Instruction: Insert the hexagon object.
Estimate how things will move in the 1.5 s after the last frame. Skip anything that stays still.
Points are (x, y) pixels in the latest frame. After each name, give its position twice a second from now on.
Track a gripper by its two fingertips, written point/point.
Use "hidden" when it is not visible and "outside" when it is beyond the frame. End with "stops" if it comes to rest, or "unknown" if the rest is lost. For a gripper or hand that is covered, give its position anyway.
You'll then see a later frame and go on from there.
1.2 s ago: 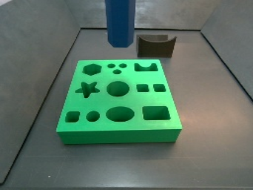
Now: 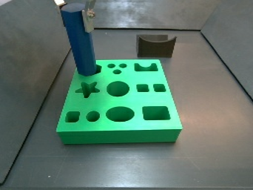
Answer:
blue hexagonal peg: (80, 41) (87, 40) (89, 54) (94, 60)
green shape-sorting board: (119, 100) (119, 100) (123, 107) (124, 106)
robot gripper: (66, 25)/(89, 31) (75, 24)/(96, 31) (77, 42)/(98, 49) (84, 47)/(105, 55)

